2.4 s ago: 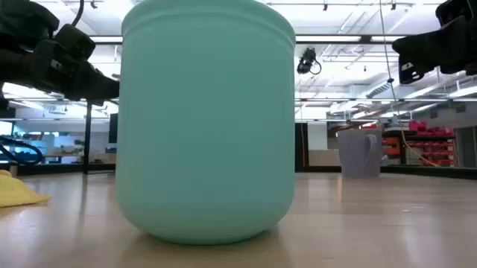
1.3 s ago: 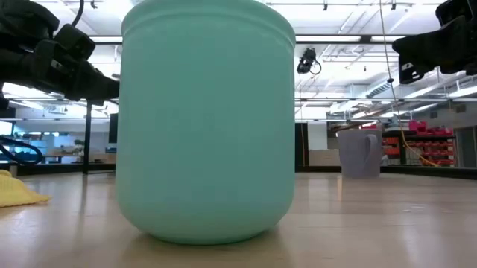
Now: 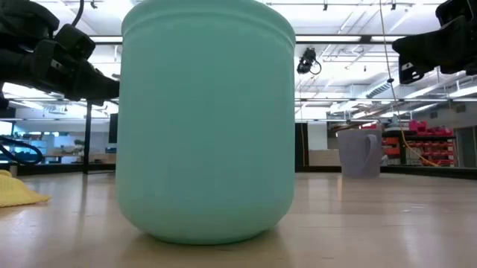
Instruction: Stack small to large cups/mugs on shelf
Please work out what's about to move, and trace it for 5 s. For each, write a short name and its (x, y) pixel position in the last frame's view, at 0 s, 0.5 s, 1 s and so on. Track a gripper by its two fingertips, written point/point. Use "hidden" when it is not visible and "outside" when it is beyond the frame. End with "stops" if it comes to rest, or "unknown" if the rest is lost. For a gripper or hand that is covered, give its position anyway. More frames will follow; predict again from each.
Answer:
robot's left gripper: (130, 93)/(130, 93) (131, 94)/(130, 93) (131, 93)/(130, 93) (136, 64)/(135, 63) (136, 57)/(135, 55) (136, 58)/(136, 56) (136, 57)/(136, 56) (136, 60)/(136, 59) (136, 71)/(135, 70) stops
robot's right gripper: (395, 45)/(392, 47) (395, 45)/(392, 47) (395, 45)/(392, 47) (394, 34)/(392, 35) outside (385, 36)/(385, 38) (380, 58)/(382, 59) (376, 107)/(378, 107) (364, 129)/(370, 129) (368, 137)/(375, 136) (371, 144)/(376, 143)

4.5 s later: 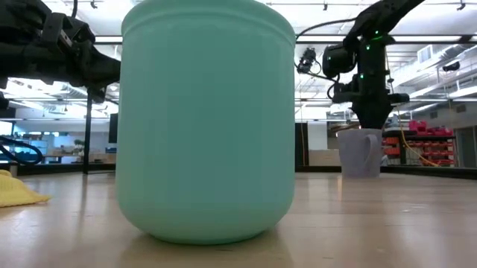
grey-purple mug: (360, 153) (360, 153) (353, 141) (329, 92) hidden hidden hidden hidden hidden hidden hidden
robot's left gripper: (135, 74)/(135, 72) (135, 74)/(135, 73) (135, 74)/(135, 73) (135, 74)/(135, 73) (135, 74)/(135, 73) (134, 80)/(134, 79) (134, 80)/(134, 79) (134, 83)/(134, 82) (134, 83)/(133, 82) stops
robot's right gripper: (368, 137)/(375, 136) (371, 144)/(376, 143) (365, 131)/(365, 131) (324, 65)/(325, 66) (260, 52)/(261, 53) (221, 85)/(222, 85) (209, 113)/(211, 114) (209, 120)/(210, 121) (213, 127)/(215, 127) (218, 132)/(219, 133) (211, 132)/(217, 134)

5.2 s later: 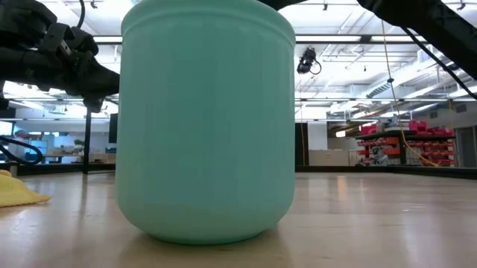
robot's left gripper: (133, 88)/(132, 86) (133, 46)/(131, 40) (151, 67)/(151, 65) (164, 96)/(164, 94) (178, 120)/(183, 117) (179, 132)/(186, 128) (182, 130)/(184, 130) (181, 83)/(181, 82) (155, 85)/(155, 85) (153, 95)/(153, 95) (142, 114)/(142, 114)
robot's right gripper: (209, 130)/(216, 132) (234, 88)/(240, 91) (279, 37)/(284, 37) (307, 60)/(311, 62) (339, 82)/(341, 85) (343, 83)/(344, 86) (344, 82)/(344, 86) (343, 82)/(344, 85) (344, 82)/(345, 85) (345, 81)/(345, 85) (338, 76)/(339, 80)

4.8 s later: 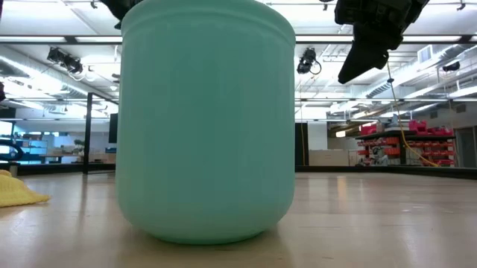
robot's left gripper: (143, 108)/(143, 108) (144, 118)/(145, 118) (145, 118)/(146, 118) (145, 118)/(146, 118) (141, 110)/(145, 109) (148, 63)/(152, 60) (134, 19)/(137, 12) (126, 27)/(128, 22) (132, 26)/(135, 13) (147, 49)/(152, 28) (166, 67)/(175, 43)
robot's right gripper: (341, 78)/(341, 81) (338, 76)/(339, 80) (338, 76)/(339, 80) (339, 76)/(339, 80) (338, 73)/(338, 77) (331, 49)/(330, 56) (352, 29)/(347, 38) outside/(383, 12) outside/(401, 7) (419, 9)/(407, 24) (416, 10)/(404, 24)

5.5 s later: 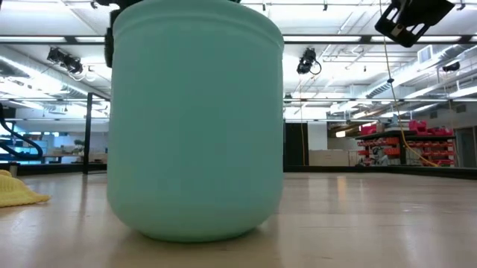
mint green mug: (195, 120) (172, 129) (159, 138) (182, 145) (197, 148) (199, 148) (199, 148) (199, 148) (199, 148) (199, 144) (200, 134)
robot's left gripper: (167, 109)/(175, 94) (153, 119)/(152, 119) (175, 131)/(174, 131) (205, 133)/(204, 134) (221, 133)/(214, 135) (228, 98)/(223, 99) (171, 72)/(173, 72) (159, 106)/(166, 104) (179, 108)/(187, 105) (174, 123)/(182, 121) (175, 129)/(179, 128)
robot's right gripper: (413, 12)/(401, 25) (402, 8)/(392, 22) (368, 23)/(361, 33) (340, 49)/(337, 56) (338, 51)/(335, 58) (339, 51)/(336, 58) (383, 55)/(376, 63) (410, 53)/(400, 62) stops

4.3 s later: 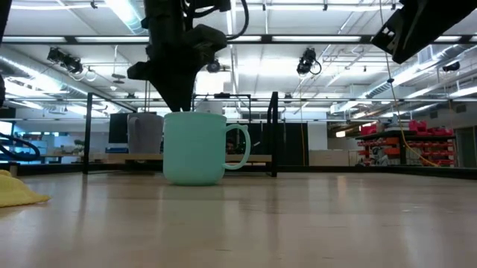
mint green mug: (199, 148) (200, 138) (200, 128) (198, 112) (192, 88) (189, 108) (188, 126) (189, 131) (194, 134) (199, 135) (199, 135)
robot's left gripper: (177, 115)/(185, 112) (172, 129)/(180, 127) (179, 129)/(180, 129) (197, 78)/(197, 78) (194, 72)/(194, 72) (194, 99)/(194, 99) (199, 108)/(199, 108) (198, 119)/(198, 119) (200, 124)/(200, 124) (207, 123)/(206, 123) (209, 120)/(207, 120)
robot's right gripper: (406, 54)/(397, 62) (407, 54)/(397, 62) (406, 54)/(397, 62) (404, 54)/(395, 62) (399, 55)/(391, 62) (361, 72)/(357, 77) (345, 82)/(343, 84) (338, 84)/(337, 86) stops

